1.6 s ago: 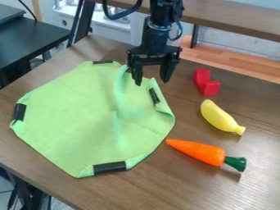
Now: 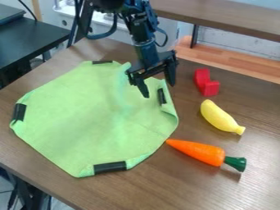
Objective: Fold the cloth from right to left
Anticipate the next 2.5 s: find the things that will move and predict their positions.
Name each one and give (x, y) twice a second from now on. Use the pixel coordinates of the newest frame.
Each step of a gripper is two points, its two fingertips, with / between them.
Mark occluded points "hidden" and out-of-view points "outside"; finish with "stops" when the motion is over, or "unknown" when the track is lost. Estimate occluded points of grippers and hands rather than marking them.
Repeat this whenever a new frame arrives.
green cloth with black tape: (94, 118) (95, 118) (98, 118) (100, 117) (92, 119) (79, 118)
robot gripper: (147, 97)/(172, 86) (152, 104)/(175, 93) (160, 105)/(172, 99) (163, 98)/(167, 96) (125, 87)/(130, 84) (78, 87)/(84, 83)

